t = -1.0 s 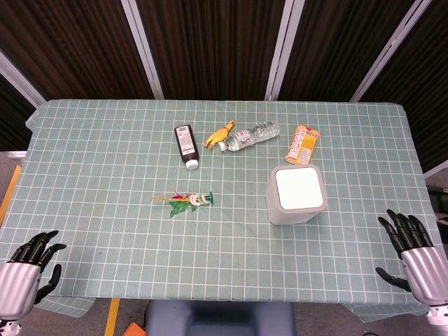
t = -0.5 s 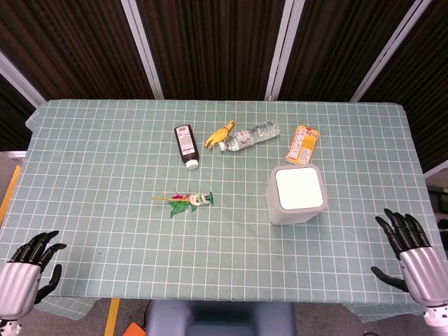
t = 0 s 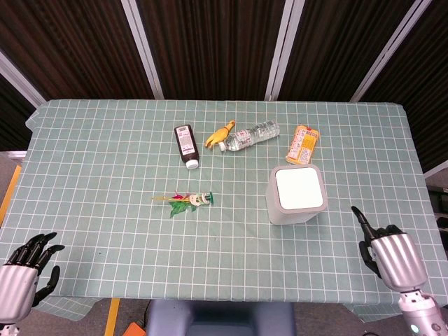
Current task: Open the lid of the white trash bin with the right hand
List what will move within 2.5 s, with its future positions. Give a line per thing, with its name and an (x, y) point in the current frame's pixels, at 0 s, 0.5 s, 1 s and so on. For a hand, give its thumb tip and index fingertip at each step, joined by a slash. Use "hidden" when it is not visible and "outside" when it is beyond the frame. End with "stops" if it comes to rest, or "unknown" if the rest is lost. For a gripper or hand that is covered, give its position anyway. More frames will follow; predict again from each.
right hand: (362, 242)/(352, 207) (328, 231)/(316, 200) (327, 228)/(315, 197) (332, 222)/(321, 190) (377, 216)/(387, 173) (387, 251)/(399, 202)

